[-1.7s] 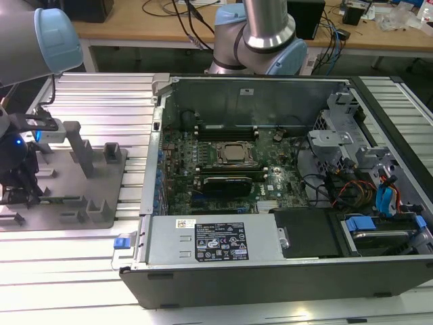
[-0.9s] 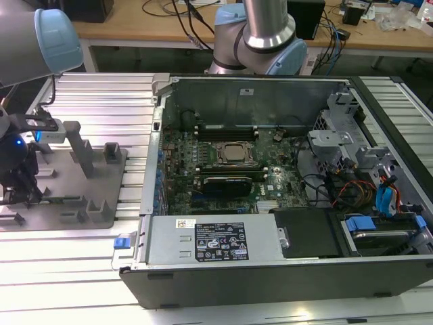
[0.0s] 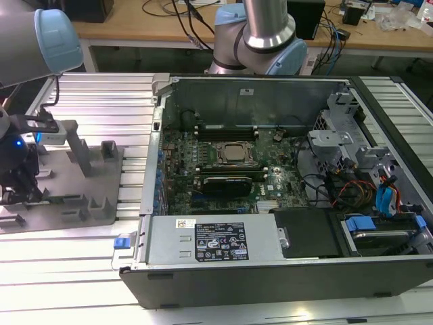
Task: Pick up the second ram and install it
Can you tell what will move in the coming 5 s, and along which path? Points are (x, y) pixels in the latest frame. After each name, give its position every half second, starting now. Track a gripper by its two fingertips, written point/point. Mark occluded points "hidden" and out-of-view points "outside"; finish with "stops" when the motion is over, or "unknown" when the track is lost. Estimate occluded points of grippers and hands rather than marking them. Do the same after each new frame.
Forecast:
green RAM stick: (43, 200) (43, 201) (43, 201) (43, 200) (40, 198) (37, 193) (34, 188) (29, 182) (26, 178) (22, 172) (16, 165)
gripper: (39, 208)/(39, 208) (39, 208)/(39, 208) (39, 208)/(39, 208) (38, 207)/(38, 207) (38, 207)/(38, 207) (34, 202)/(34, 202) (29, 195)/(29, 195) (24, 189)/(24, 189) (22, 186)/(22, 186) (17, 179)/(17, 179) (12, 173)/(12, 173)

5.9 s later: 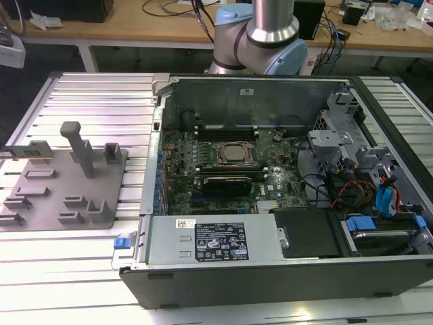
green RAM stick: (6, 152) (4, 146) (2, 140) (0, 134) (0, 126) (0, 119) (0, 114) (0, 112) (0, 112) (5, 112) (12, 112)
gripper: (3, 160)/(3, 160) outside outside outside outside outside outside outside outside outside (7, 123)/(7, 123)

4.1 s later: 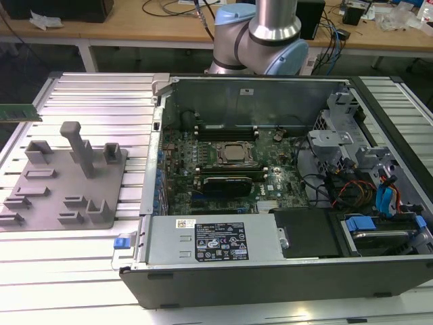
green RAM stick: (0, 112) (7, 112) (13, 112) (20, 112) (28, 112) (38, 112) (49, 112) (59, 112) (69, 112) (83, 112) (99, 112)
gripper: outside outside (9, 123)/(9, 123) (20, 122)/(20, 122) (29, 122)/(29, 122) (39, 122)/(39, 122) (48, 122)/(48, 122) (59, 122)/(59, 122) (67, 122)/(67, 122) (80, 122)/(80, 122) (94, 122)/(94, 122)

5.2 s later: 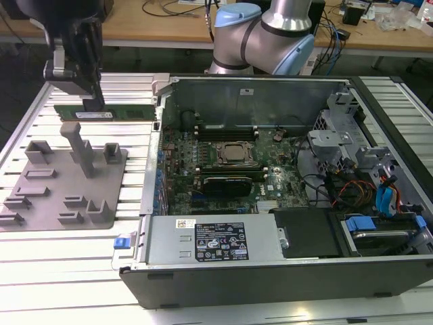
green RAM stick: (106, 112) (118, 112) (133, 113) (153, 113) (173, 114) (191, 114) (209, 115) (227, 116) (242, 117) (248, 119) (251, 123)
gripper: (102, 122)/(102, 122) (116, 121)/(116, 121) (131, 121)/(131, 121) (153, 121)/(153, 121) (169, 121)/(169, 121) (184, 121)/(184, 121) (205, 122)/(205, 122) (225, 122)/(225, 122) (233, 124)/(233, 124) (242, 126)/(242, 126) (242, 129)/(242, 129)

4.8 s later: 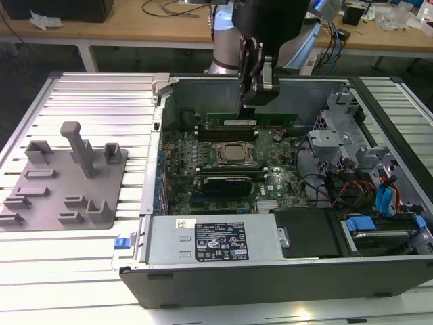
green RAM stick: (252, 121) (251, 126) (249, 131) (248, 136) (247, 138) (246, 137) (245, 136) (244, 135) (243, 134) stops
gripper: (242, 127)/(242, 127) (241, 134)/(241, 134) (241, 140)/(241, 140) (239, 144)/(239, 144) (239, 144)/(239, 144) (238, 143)/(238, 143) (237, 142)/(237, 142) (236, 141)/(236, 141) stops

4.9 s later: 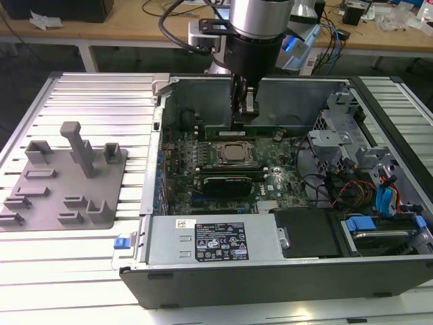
green RAM stick: (242, 132) (241, 134) (240, 135) (240, 137) (239, 138) (239, 138) (239, 139) (239, 142) (238, 145) (238, 148) (237, 150)
gripper: (233, 138)/(233, 138) (232, 141)/(232, 141) (232, 142)/(232, 142) (232, 143)/(232, 143) (232, 143)/(232, 143) (232, 143)/(232, 143) (232, 145)/(232, 145) (231, 149)/(231, 149) (230, 153)/(230, 153) (230, 155)/(230, 155) (230, 156)/(230, 156)

